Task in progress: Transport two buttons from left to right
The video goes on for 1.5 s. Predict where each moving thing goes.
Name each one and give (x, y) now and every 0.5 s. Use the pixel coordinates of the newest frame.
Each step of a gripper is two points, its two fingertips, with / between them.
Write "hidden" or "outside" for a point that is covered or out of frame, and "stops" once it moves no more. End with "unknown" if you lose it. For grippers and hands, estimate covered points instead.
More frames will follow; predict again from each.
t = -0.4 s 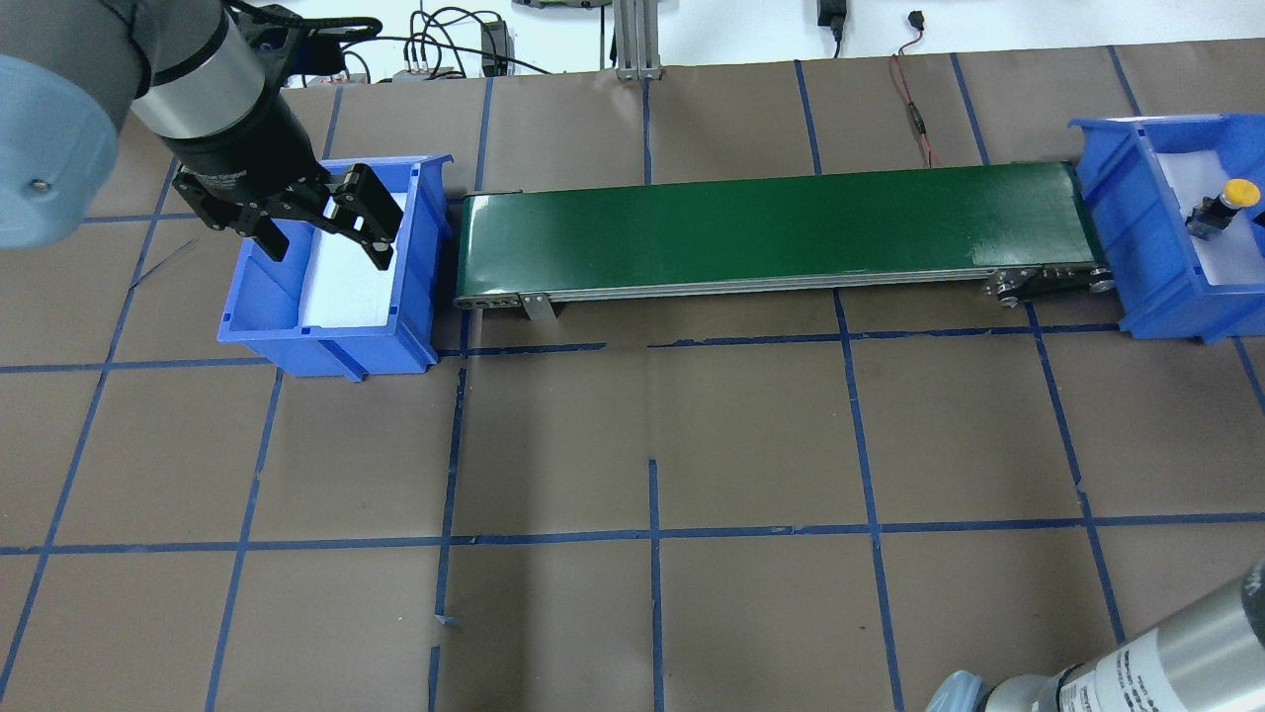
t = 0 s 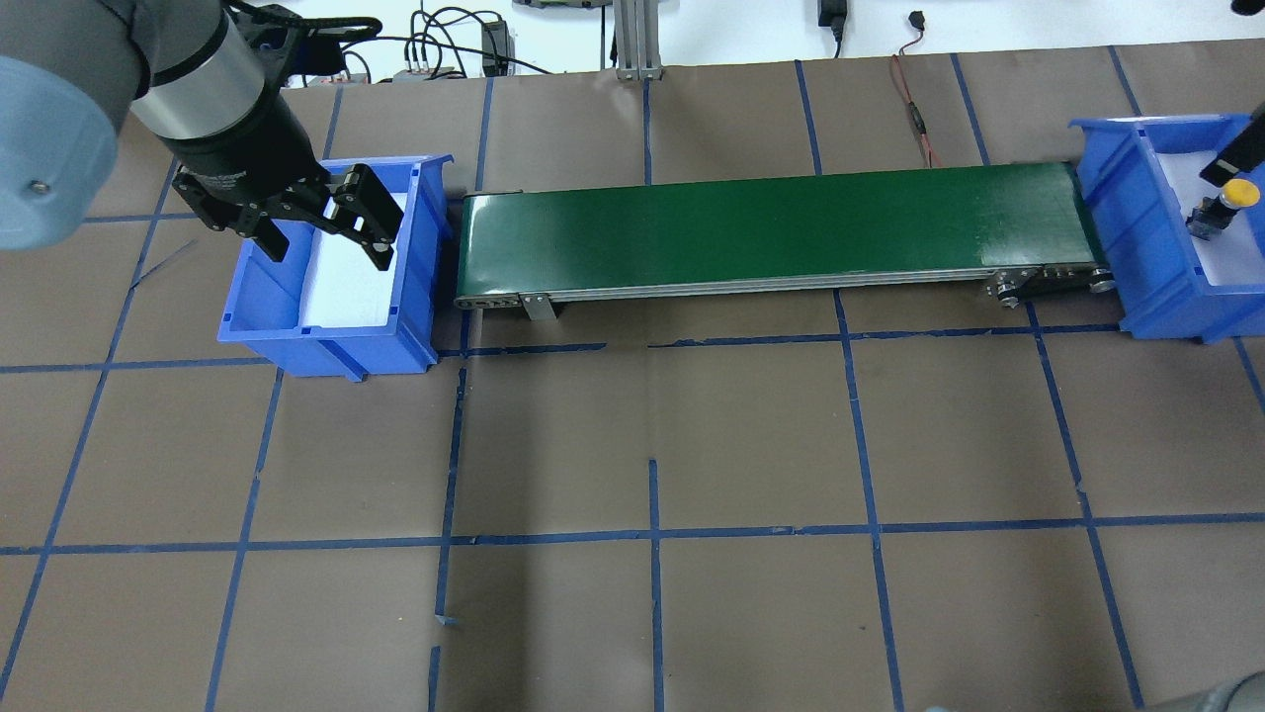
robot's right gripper: (1211, 178)/(1262, 125) (955, 194)/(1036, 155) (812, 258)/(904, 224) (849, 243)/(950, 225)

